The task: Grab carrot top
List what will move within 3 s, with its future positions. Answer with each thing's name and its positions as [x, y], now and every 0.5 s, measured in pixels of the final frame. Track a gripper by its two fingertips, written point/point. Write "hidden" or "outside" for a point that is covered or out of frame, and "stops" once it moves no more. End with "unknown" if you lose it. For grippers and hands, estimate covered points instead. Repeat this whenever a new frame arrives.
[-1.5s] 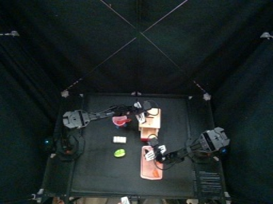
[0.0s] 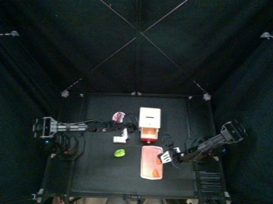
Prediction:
right gripper: [158, 156]/[167, 152] [157, 158]/[165, 154] [157, 160]/[163, 157] [156, 160]/[161, 157] [155, 160]/[159, 157] [154, 159]/[157, 157] [153, 159]/[156, 158]

